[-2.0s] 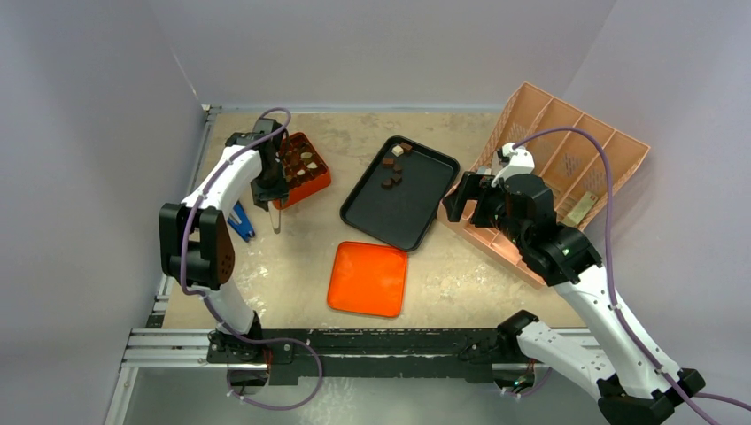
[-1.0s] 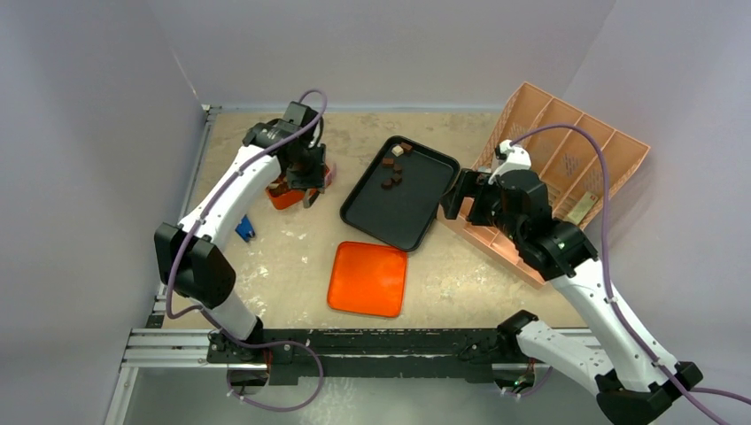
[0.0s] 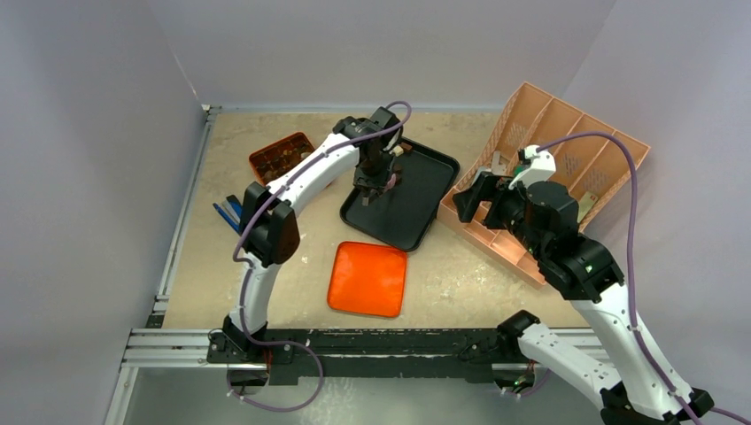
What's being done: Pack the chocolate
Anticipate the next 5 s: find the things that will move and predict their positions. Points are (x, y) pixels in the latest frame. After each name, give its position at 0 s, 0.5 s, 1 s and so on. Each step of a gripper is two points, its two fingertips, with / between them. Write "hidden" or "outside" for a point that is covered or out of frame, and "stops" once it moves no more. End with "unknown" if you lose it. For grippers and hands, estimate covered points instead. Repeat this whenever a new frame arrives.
pink-tipped metal tongs: (380, 187) (381, 187) (380, 189) (376, 190) (372, 193) (369, 195) (369, 198) (371, 202) (371, 204) (370, 199) (368, 192)
robot's left gripper: (371, 193)/(381, 195) (370, 191)/(381, 194) (371, 193)/(380, 196) (368, 196)/(376, 198) (364, 192)/(372, 194) (356, 202)/(366, 205) (363, 205)/(373, 208) (362, 206)/(372, 209) (362, 210)/(372, 212) (363, 208)/(371, 210) (359, 204)/(368, 206)

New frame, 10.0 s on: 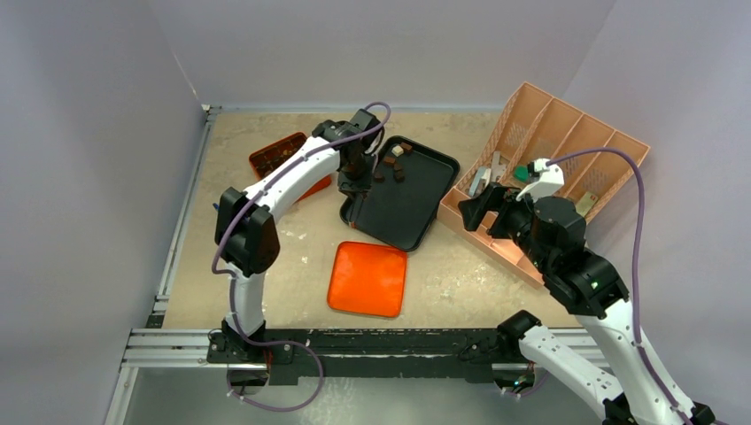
pink-tipped metal tongs: (363, 196) (370, 190) (372, 192) (372, 195) (371, 199) (371, 197) (372, 195) (374, 189) (377, 187) (384, 194) (389, 199)
robot's left gripper: (357, 197)/(365, 198) (365, 194)/(374, 195) (365, 197)/(375, 199) (363, 198)/(373, 200) (360, 205)/(371, 208) (362, 203)/(371, 205) (362, 202)/(369, 204) (361, 195)/(369, 197) (372, 194)/(381, 196) (378, 203)/(388, 206) (381, 204)/(391, 206)

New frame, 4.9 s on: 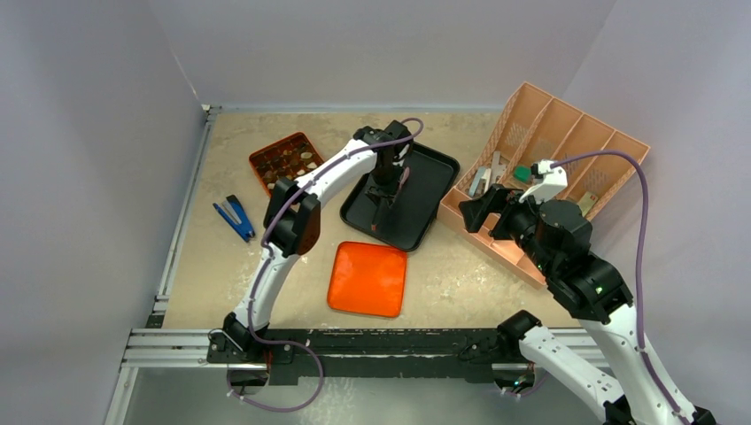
pink-tipped metal tongs: (388, 200) (391, 196) (393, 193) (388, 194) (383, 194) (347, 200) (302, 209) (297, 199) (326, 183) (365, 193) (383, 210)
robot's left gripper: (381, 204)/(390, 207) (381, 201)/(391, 203) (384, 200)/(392, 202) (380, 201)/(388, 203) (375, 200)/(383, 201) (348, 197)/(356, 198) (288, 211)/(296, 210) (288, 193)/(297, 192) (319, 184)/(329, 183) (369, 200)/(380, 203) (370, 214)/(382, 219)

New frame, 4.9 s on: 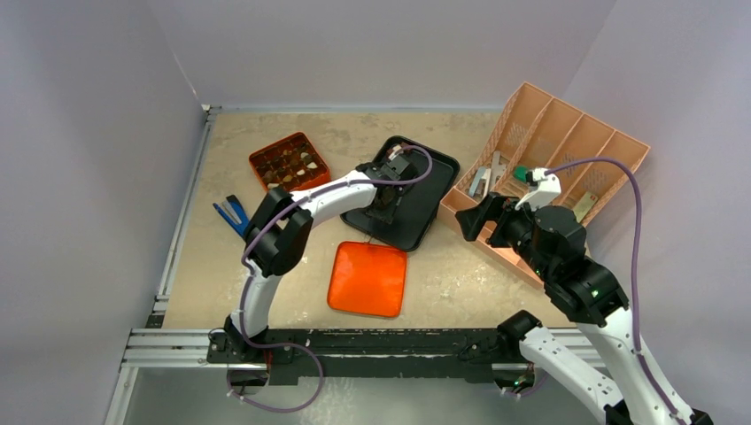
pink-tipped metal tongs: (383, 210) (383, 206) (384, 202) (385, 199) (382, 206) (380, 200) (384, 189) (388, 179) (393, 168) (391, 166) (386, 166)
robot's left gripper: (371, 215)/(382, 219) (369, 214)/(379, 219) (371, 201)/(381, 205) (376, 211)/(385, 214) (377, 217)/(386, 221) (374, 208)/(383, 212) (373, 183)/(383, 186) (385, 173)/(396, 176) stops
robot's right gripper: (458, 211)/(491, 213) (458, 211)/(492, 213) (452, 208)/(485, 210) (424, 188)/(439, 190) (392, 171)/(402, 173) (392, 189)/(403, 191) (409, 187)/(432, 189) (441, 193)/(474, 195) (446, 194)/(480, 196) stops

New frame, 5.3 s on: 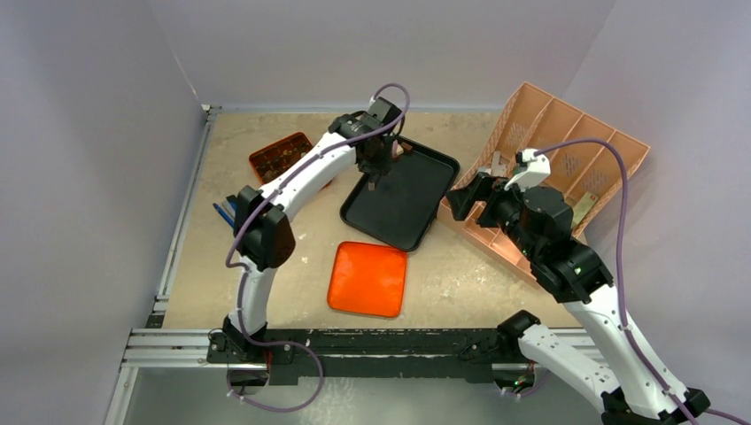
pink-tipped metal tongs: (383, 166) (325, 176) (288, 191) (308, 181) (329, 170) (350, 159) (371, 155) (381, 162) (386, 170) stops
robot's left gripper: (375, 171)/(383, 172) (321, 184)/(329, 184) (276, 203)/(285, 201) (272, 207)/(284, 205) (281, 193)/(293, 190) (325, 172)/(336, 172) (370, 165)/(380, 166) (374, 169)/(385, 171) (374, 181)/(385, 183) (375, 183)/(383, 185) (372, 189)/(380, 190)

